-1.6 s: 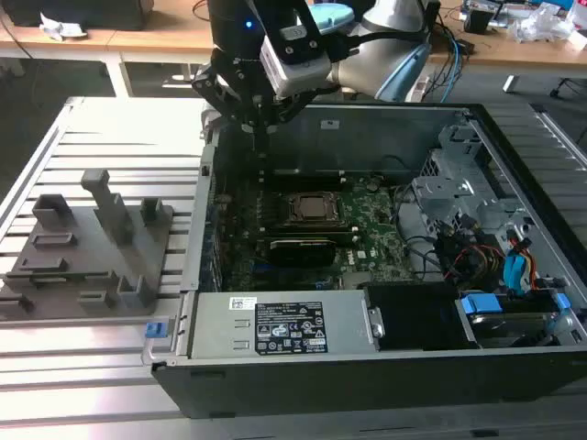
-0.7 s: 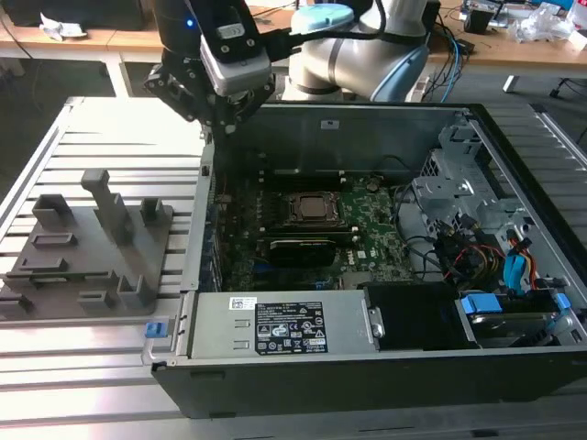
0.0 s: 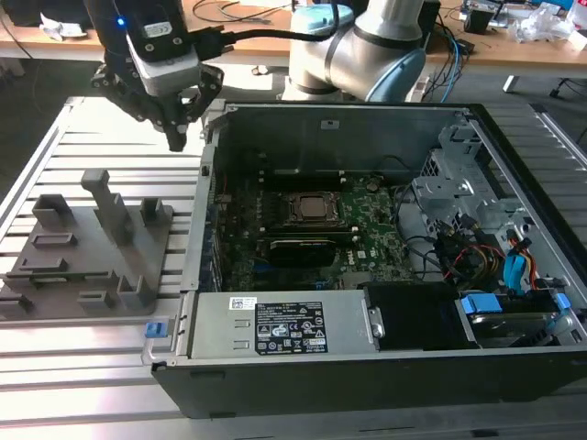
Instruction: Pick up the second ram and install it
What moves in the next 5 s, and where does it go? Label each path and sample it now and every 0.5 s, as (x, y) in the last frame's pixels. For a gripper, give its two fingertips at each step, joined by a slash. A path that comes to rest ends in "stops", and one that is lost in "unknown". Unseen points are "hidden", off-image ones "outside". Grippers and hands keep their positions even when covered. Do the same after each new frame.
gripper: (167, 165)/(166, 165) (115, 167)/(115, 167) (83, 167)/(83, 167) (47, 168)/(47, 168) (12, 175)/(11, 175) (2, 189)/(2, 189) outside stops

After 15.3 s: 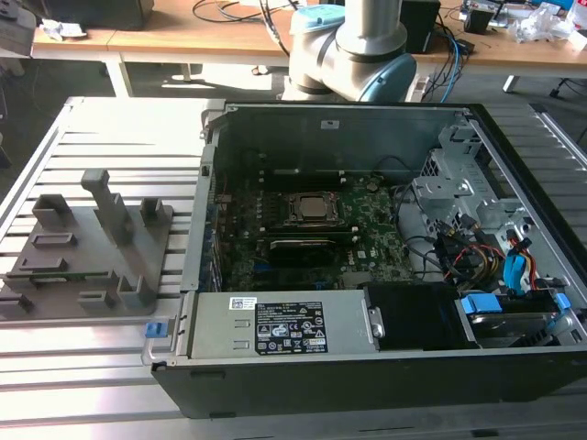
gripper: outside outside outside (1, 201)/outside (2, 203)/outside (4, 205)/outside (6, 208)/outside (8, 211)/outside (11, 214)/outside (12, 216)/outside (14, 219)/(0, 237)

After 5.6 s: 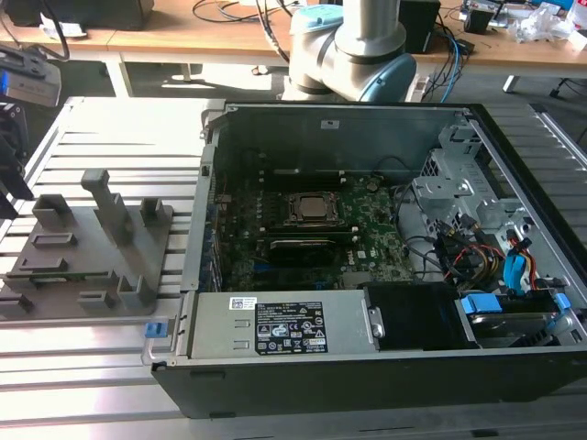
gripper: (15, 220)/(2, 239) (17, 222)/(4, 241) (18, 224)/(5, 242) (19, 225)/(6, 244) (21, 228)/(8, 246) (23, 231)/(11, 249) (25, 234)/(13, 252) (28, 237)/(16, 255) (31, 241)/(20, 260) (33, 244)/(22, 262) (36, 247)/(24, 265)

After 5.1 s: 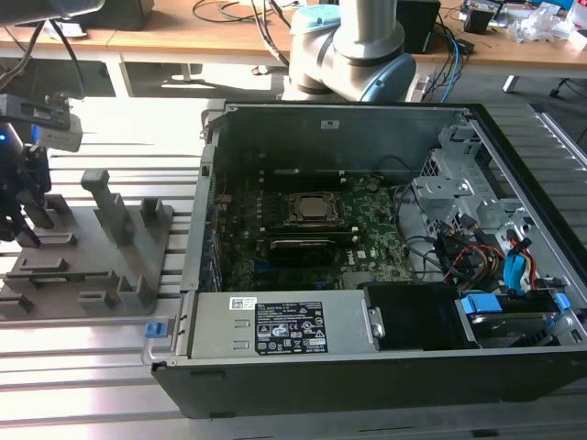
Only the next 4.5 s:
gripper: (36, 248)/(25, 266) (38, 250)/(27, 269) (41, 254)/(30, 272) (45, 259)/(35, 277) (48, 264)/(38, 281) (51, 267)/(41, 285) (54, 270)/(44, 288) (56, 273)/(46, 291) (57, 276)/(48, 294) (55, 281)/(46, 299)

